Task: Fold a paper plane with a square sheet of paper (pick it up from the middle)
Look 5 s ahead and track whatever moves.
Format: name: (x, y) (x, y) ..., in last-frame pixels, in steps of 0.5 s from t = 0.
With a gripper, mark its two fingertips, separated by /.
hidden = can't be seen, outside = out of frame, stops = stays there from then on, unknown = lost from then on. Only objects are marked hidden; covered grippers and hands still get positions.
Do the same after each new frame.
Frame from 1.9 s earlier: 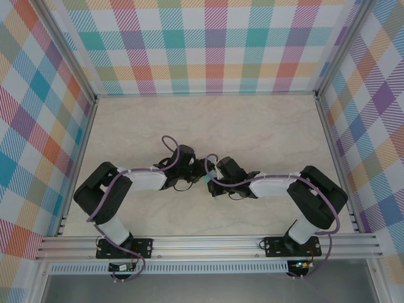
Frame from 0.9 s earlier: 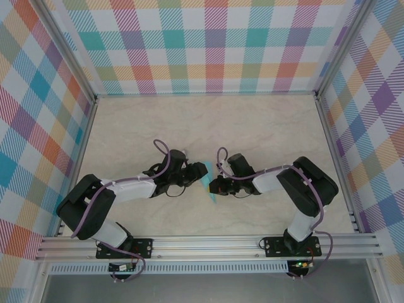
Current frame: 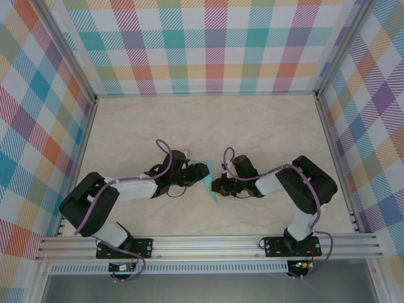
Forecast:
robot's left gripper: (202, 176)/(209, 171) (208, 174)/(215, 170) (210, 175)/(217, 171) stops
robot's right gripper: (209, 189)/(210, 189) (210, 189)/(210, 189) (210, 189)/(210, 189) (211, 190)/(213, 191) (212, 194)/(213, 195) (213, 197)/(215, 198) (211, 192)/(213, 192) (211, 195)/(212, 195) (212, 196)/(213, 197) (212, 197)/(213, 198) (213, 200)/(213, 200)

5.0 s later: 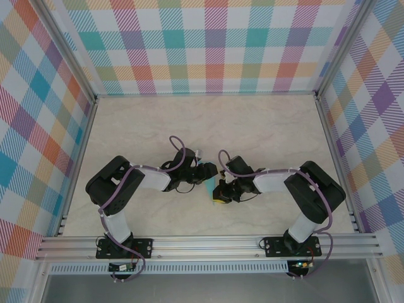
robot's right gripper: (213, 200)/(213, 200) (213, 200)/(214, 201) (214, 201)/(215, 202) (214, 202)/(216, 202) (216, 197)/(218, 198) (208, 189)/(209, 190) (210, 195)/(211, 196) (211, 200)/(212, 200) (212, 207)/(214, 207) (210, 194)/(211, 195) (207, 190)/(209, 191)

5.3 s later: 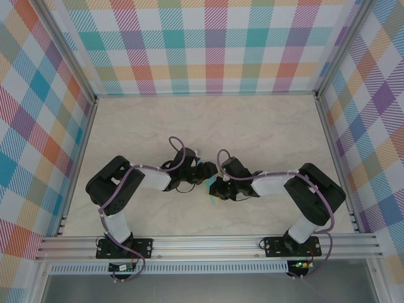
robot's left gripper: (211, 176)/(218, 172) (212, 177)/(219, 172) (212, 177)/(219, 172) (211, 176)/(221, 172) (210, 171)/(219, 168) (204, 175)/(213, 172) (204, 175)/(212, 171) (202, 170)/(210, 166) (198, 164)/(205, 159) (191, 151)/(198, 146) (205, 169)/(213, 165)

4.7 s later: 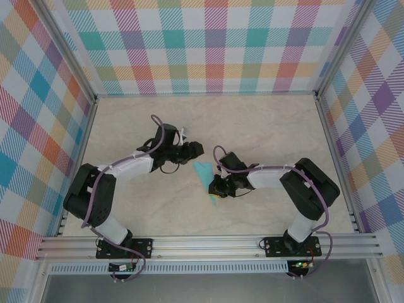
robot's left gripper: (197, 156)/(204, 152) (205, 172)/(213, 168) (205, 173)/(212, 169) (205, 173)/(212, 169) (205, 173)/(212, 169) (205, 173)/(212, 169) (205, 173)/(212, 169) (201, 169)/(208, 165) (192, 160)/(199, 156) (186, 154)/(195, 149) (193, 176)/(207, 172)
robot's right gripper: (209, 194)/(211, 195) (209, 194)/(211, 195) (209, 193)/(211, 193) (205, 193)/(207, 194) (211, 207)/(213, 208) (208, 195)/(210, 196) (207, 192)/(208, 193) (208, 194)/(209, 194) (208, 194)/(209, 194) (205, 193)/(209, 194) (230, 186)/(238, 190)

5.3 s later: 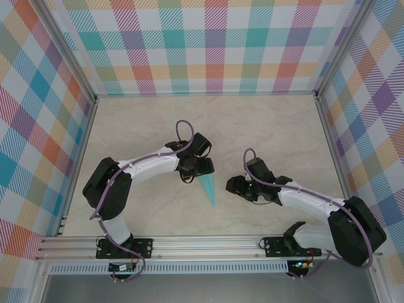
light blue folded paper: (206, 180) (205, 180) (205, 180) (204, 181) (204, 181) (203, 180) (207, 174) (215, 165) stops
robot's left gripper: (194, 175)/(209, 171) (192, 178)/(200, 176) (188, 183)/(195, 181) (188, 183)/(195, 181) (187, 183)/(194, 181) (187, 183)/(193, 181) (175, 175)/(183, 171) (168, 177)/(176, 173) stops
robot's right gripper: (227, 188)/(236, 192) (216, 185)/(227, 190) (206, 185)/(217, 189) (203, 186)/(211, 188) (201, 187)/(208, 188) (202, 189)/(207, 189) (210, 175)/(212, 175) (216, 169)/(218, 169) (218, 171)/(221, 171) (217, 172)/(222, 172) (214, 171)/(223, 172)

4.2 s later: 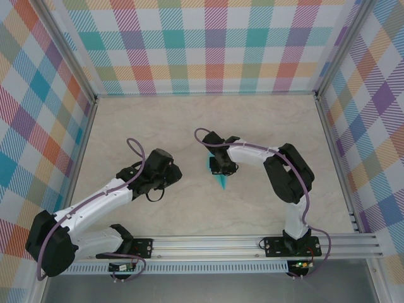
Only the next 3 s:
robot's left gripper: (169, 177)/(177, 173) (169, 178)/(177, 173) (169, 178)/(177, 173) (169, 178)/(178, 173) (137, 168)/(160, 160) (114, 163)/(137, 158) (122, 154)/(143, 150)
robot's right gripper: (218, 172)/(222, 172) (215, 172)/(222, 172) (214, 171)/(223, 171) (212, 167)/(227, 167) (262, 142)/(282, 146) (274, 154)/(293, 155) (270, 146)/(287, 147)

